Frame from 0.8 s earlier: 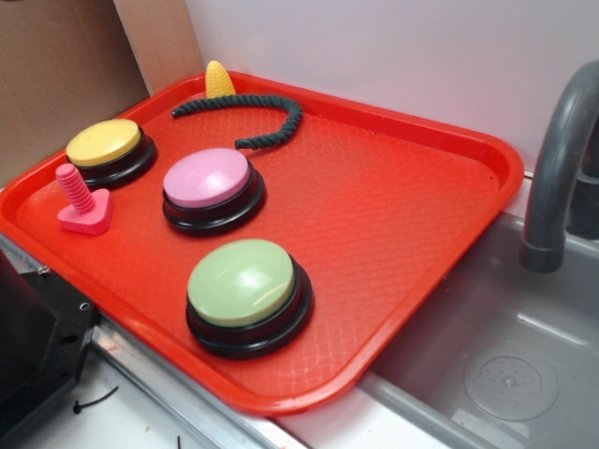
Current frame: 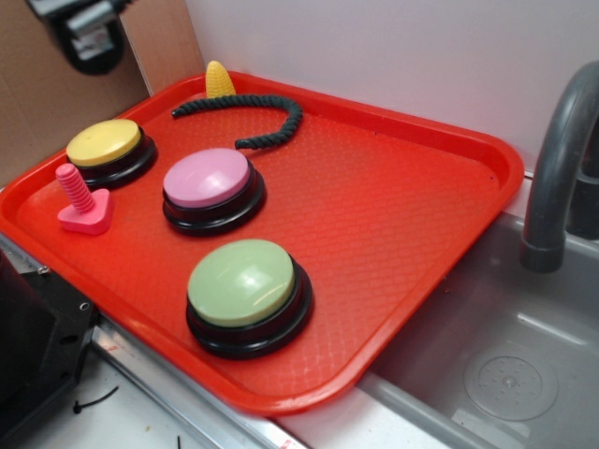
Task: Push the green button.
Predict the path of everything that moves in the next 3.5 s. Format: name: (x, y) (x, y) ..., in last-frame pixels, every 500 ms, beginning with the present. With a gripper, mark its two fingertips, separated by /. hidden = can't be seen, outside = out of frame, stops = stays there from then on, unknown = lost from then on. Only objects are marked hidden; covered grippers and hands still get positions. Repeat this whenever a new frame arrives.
robot's right gripper: (68, 19)/(105, 49) (150, 94)/(178, 131) (248, 198)/(264, 253) (238, 242)/(247, 299) (228, 237)/(244, 292) (231, 256)/(247, 317) (255, 253)/(270, 309) (232, 203)/(246, 257)

